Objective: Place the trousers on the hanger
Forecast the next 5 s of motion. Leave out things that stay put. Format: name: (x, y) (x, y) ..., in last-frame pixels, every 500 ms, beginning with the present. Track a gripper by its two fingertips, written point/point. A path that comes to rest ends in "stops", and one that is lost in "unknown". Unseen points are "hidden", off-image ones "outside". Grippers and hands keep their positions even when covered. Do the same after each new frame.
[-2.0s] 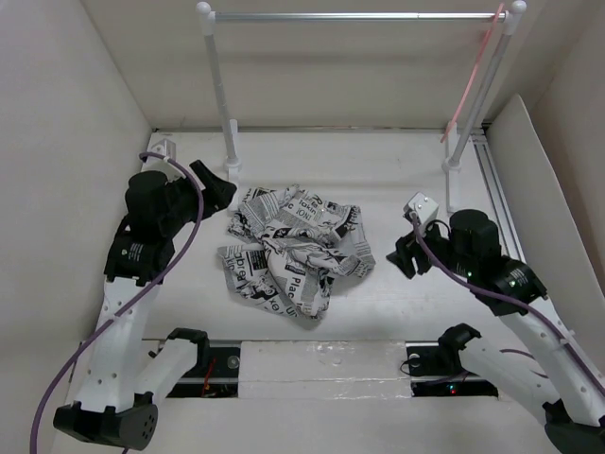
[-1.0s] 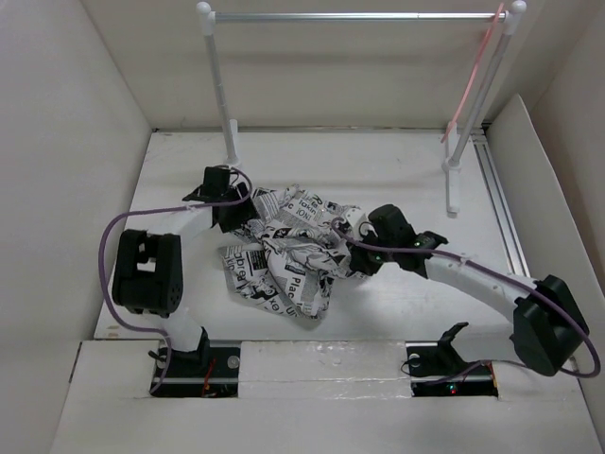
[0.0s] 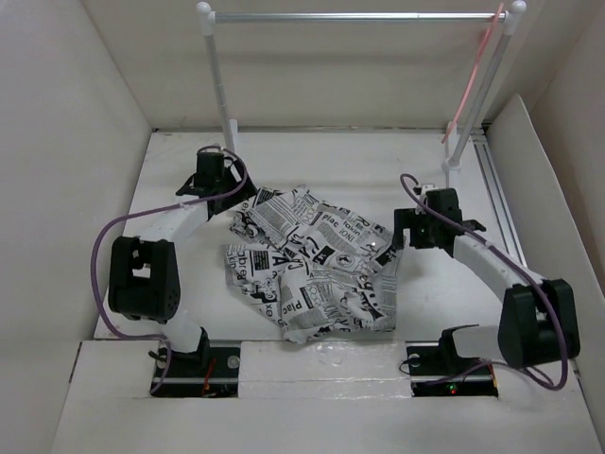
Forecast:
newspaper-print trousers: (313, 266) (313, 266) (318, 265) (325, 264) (304, 232) (331, 253) (341, 259) (340, 258) (344, 248) stops
robot's left gripper: (232, 203)/(256, 191) (241, 215)/(258, 207) (218, 226)/(238, 213) (241, 224)/(243, 223) (192, 133)/(194, 132) (227, 206)/(249, 201) (195, 194)/(215, 179) (211, 186)/(213, 184) (179, 135)/(181, 134) (146, 210)/(154, 192) (157, 208)/(166, 190)
robot's right gripper: (393, 242)/(420, 240) (387, 236)/(401, 236) (407, 222)/(407, 222) (411, 219)/(411, 219) (419, 219)/(419, 219) (433, 215)/(433, 215) (438, 208)/(438, 208) (430, 222)/(430, 222) (445, 195)/(446, 195) (453, 204)/(453, 204) (454, 201)/(454, 201)

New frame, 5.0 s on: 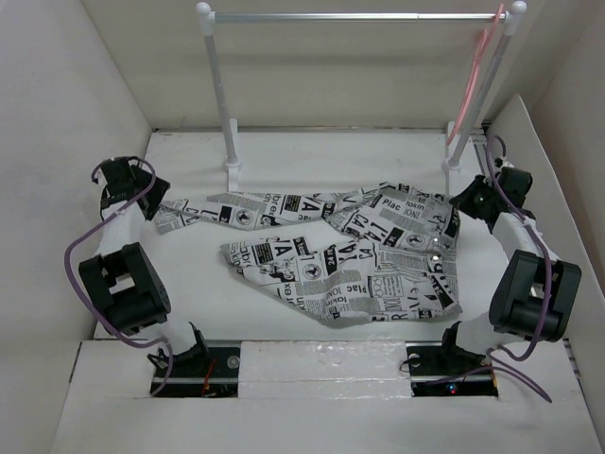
newspaper-print trousers: (347, 252) (347, 247) (346, 242) (344, 235) (360, 247) (357, 232) (359, 233) (360, 230) (368, 241) stops
pink plastic hanger: (474, 76) (473, 76) (473, 76) (473, 77) (473, 77) (473, 77) (473, 77) (473, 77) (473, 77) (473, 77) (445, 72)
robot's left gripper: (157, 205)/(166, 188) (157, 211)/(163, 198) (159, 197)/(160, 195) (130, 129)/(131, 127) (150, 223)/(150, 221) (124, 90)/(124, 88) (121, 120)/(122, 119) (137, 119)/(138, 117) (167, 224)/(167, 222) (144, 223)/(156, 198) (211, 219)/(214, 216)
robot's right gripper: (453, 201)/(453, 201) (445, 203)/(445, 203) (446, 203)/(446, 203) (452, 179)/(453, 179) (469, 189)/(469, 189) (476, 183)/(476, 183) (491, 186)/(491, 186) (482, 190)/(482, 190) (478, 189)/(479, 189) (465, 171)/(483, 183) (380, 200)/(380, 200)

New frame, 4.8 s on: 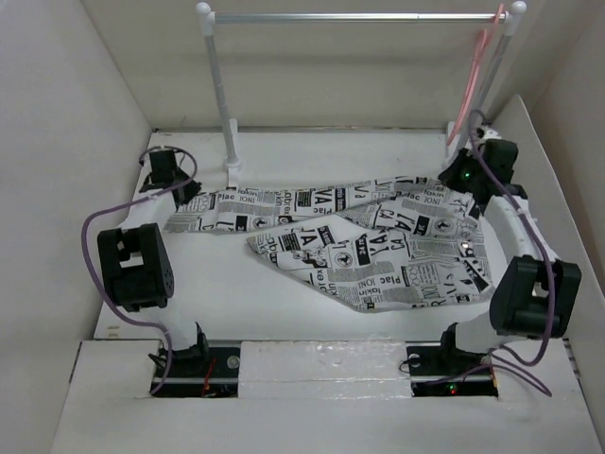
newspaper-print trousers: (368, 239) (368, 239) (368, 239) (346, 252) (339, 258) (341, 258) (343, 258) (354, 246) (359, 235) stops
pink plastic hanger: (473, 77) (390, 63) (398, 79) (398, 80) (397, 81) stops
robot's left gripper: (195, 192)/(198, 189) (201, 211)/(206, 205) (201, 199)/(207, 193) (197, 202)/(203, 196) (187, 205)/(200, 196) (250, 259)/(272, 253) (285, 275)/(296, 274) (276, 257)/(278, 257) (251, 224)/(253, 223) (338, 287)/(360, 290) (264, 258)/(286, 243)
robot's right gripper: (438, 176)/(438, 176) (268, 254)/(277, 239) (282, 270)/(287, 262) (297, 264)/(297, 264) (325, 261)/(341, 241) (425, 236)/(451, 240) (447, 243)/(465, 253) (468, 208)/(468, 208) (446, 185)/(469, 195) (396, 241)/(411, 241) (404, 242)/(404, 242)

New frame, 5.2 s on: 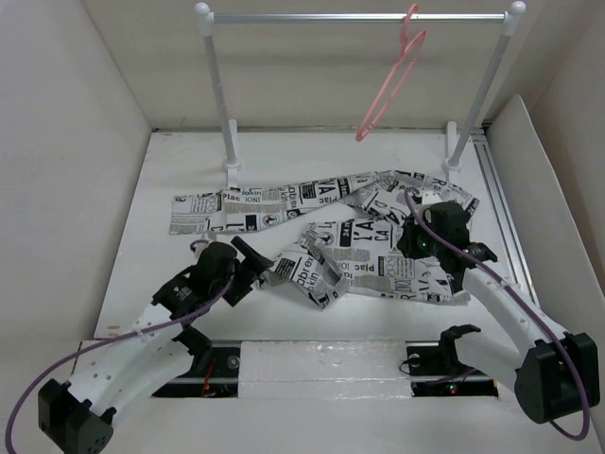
newspaper-print trousers: (357, 235) (357, 235) (356, 234) (353, 234) (344, 234) (335, 238) (324, 240) (317, 240) (316, 240) (315, 238) (320, 246)
robot's left gripper: (251, 285)/(272, 262) (265, 281)/(279, 258) (271, 269)/(272, 267) (215, 216)/(217, 214) (181, 246)/(183, 244) (138, 261)/(139, 259) (125, 237)/(140, 216) (177, 211)/(193, 197) (187, 189)/(188, 187) (165, 178)/(166, 177) (140, 126)/(141, 124)
robot's right gripper: (397, 245)/(401, 244) (376, 259)/(386, 255) (375, 261)/(389, 255) (381, 264)/(396, 259) (383, 268)/(398, 262) (385, 258)/(403, 251) (397, 248)/(397, 248) (422, 249)/(446, 252) (434, 277)/(458, 290) (454, 280)/(454, 280) (475, 278)/(475, 278)

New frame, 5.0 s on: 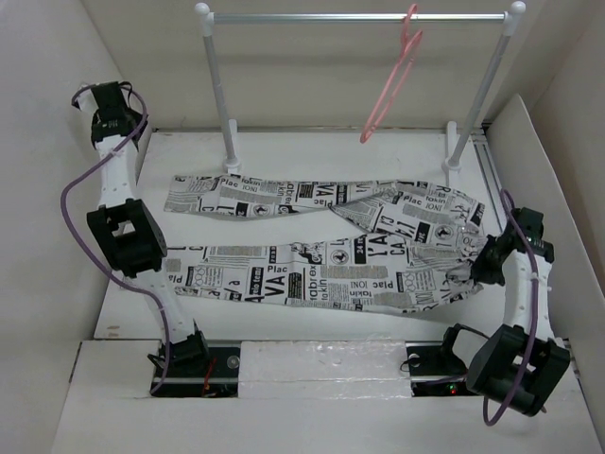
newspaper-print trousers: (320, 246) (322, 248) (322, 248) (324, 253) (325, 258) stops
robot's left gripper: (140, 126)/(141, 124) (174, 219)/(187, 200) (179, 213)/(180, 211) (164, 186)/(165, 184) (168, 216)/(181, 199) (176, 216)/(183, 208) (169, 206)/(170, 204) (152, 189)/(156, 184) (168, 218)/(181, 207) (149, 224)/(150, 223) (183, 184)/(200, 170)
robot's right gripper: (475, 278)/(475, 278) (458, 253)/(485, 264) (389, 267)/(412, 264) (374, 283)/(374, 283) (364, 305)/(386, 289) (350, 235)/(363, 226) (360, 236)/(360, 236) (363, 247)/(363, 247) (372, 247)/(372, 247) (371, 251)/(391, 236) (452, 215)/(477, 227)

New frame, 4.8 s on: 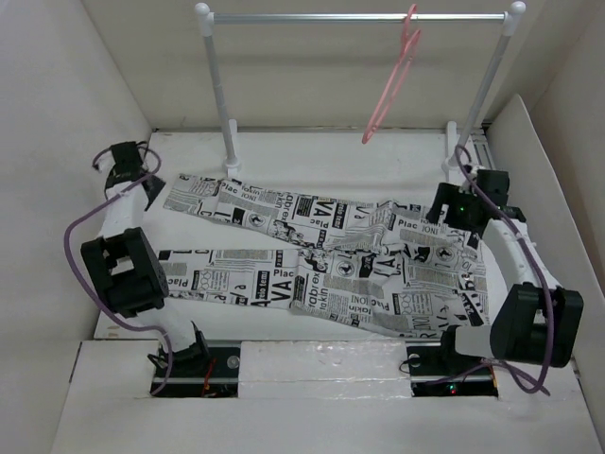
newspaper-print trousers: (328, 262) (327, 261) (326, 260) (325, 254) (324, 248) (324, 244) (325, 240) stops
robot's left gripper: (150, 201)/(158, 190) (195, 198)/(206, 186) (178, 207)/(186, 195) (167, 207)/(174, 196) (153, 216)/(163, 202) (175, 275)/(181, 266) (182, 269)/(185, 265) (170, 236)/(173, 232) (144, 244)/(152, 228) (146, 274)/(151, 260) (149, 255)/(149, 253)
robot's right gripper: (427, 216)/(452, 222) (471, 217)/(493, 230) (475, 224)/(475, 224) (496, 175)/(496, 175) (438, 180)/(455, 186) (377, 236)/(388, 232) (383, 225)/(396, 221) (384, 224)/(399, 219) (381, 233)/(381, 233) (380, 258)/(388, 253) (415, 263)/(439, 265)

